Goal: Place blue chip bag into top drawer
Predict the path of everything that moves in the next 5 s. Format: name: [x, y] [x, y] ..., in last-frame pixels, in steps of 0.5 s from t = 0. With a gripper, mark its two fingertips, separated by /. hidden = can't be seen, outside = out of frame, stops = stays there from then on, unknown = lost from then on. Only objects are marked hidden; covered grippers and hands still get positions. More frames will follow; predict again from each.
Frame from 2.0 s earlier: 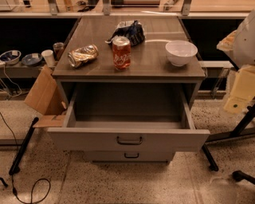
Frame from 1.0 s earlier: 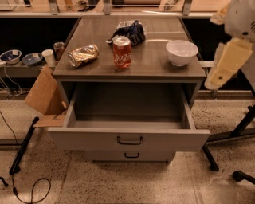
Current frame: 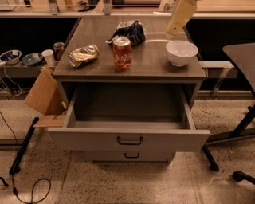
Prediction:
robot gripper with yellow fingers: [169, 37]/[168, 30] [165, 35]/[164, 28] [163, 34]/[161, 27] [151, 38]/[150, 31] [144, 41]/[143, 33] [139, 43]/[139, 35] [136, 44]/[136, 35] [132, 45]/[133, 35] [130, 46]/[131, 35] stops

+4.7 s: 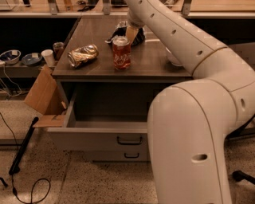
blue chip bag: [127, 33] [127, 33] [127, 33] [127, 33] [127, 33] [128, 33] [130, 31] [133, 25] [136, 11] [143, 5] [149, 6]
robot gripper with yellow fingers: [128, 45]/[129, 35] [129, 47]/[130, 36] [130, 49]/[131, 37] [132, 47]/[132, 36] [133, 38]/[133, 32] [134, 31]/[133, 28] [137, 27]/[136, 25] [141, 20]/[140, 18] [145, 5]/[145, 3] [154, 1]/[153, 1] [162, 2]/[162, 1]

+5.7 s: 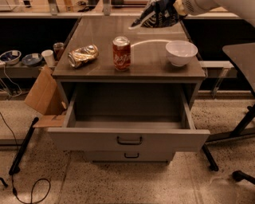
blue chip bag: [158, 12] [167, 20] [171, 29] [172, 37] [169, 45] [157, 60] [149, 72] [142, 83] [138, 90] [136, 96] [134, 101]
robot gripper with yellow fingers: [175, 7]/[174, 4] [185, 16]/[184, 13] [189, 24]/[188, 21] [190, 31]/[190, 28] [186, 37]/[186, 34] [174, 52]/[173, 49] [164, 62]/[163, 59] [155, 74]/[155, 71] [151, 82]/[150, 80] [148, 88]/[147, 86] [145, 95]/[144, 93]

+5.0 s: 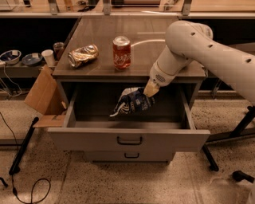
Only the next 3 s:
blue chip bag: [134, 101] [138, 108] [144, 115] [149, 118] [149, 118] [148, 118] [145, 123]
robot gripper with yellow fingers: [145, 95]/[144, 93] [149, 102]/[148, 100] [155, 108]/[153, 106] [159, 112]/[157, 110] [159, 112]/[157, 110] [158, 114]/[157, 110] [153, 120]/[155, 109]

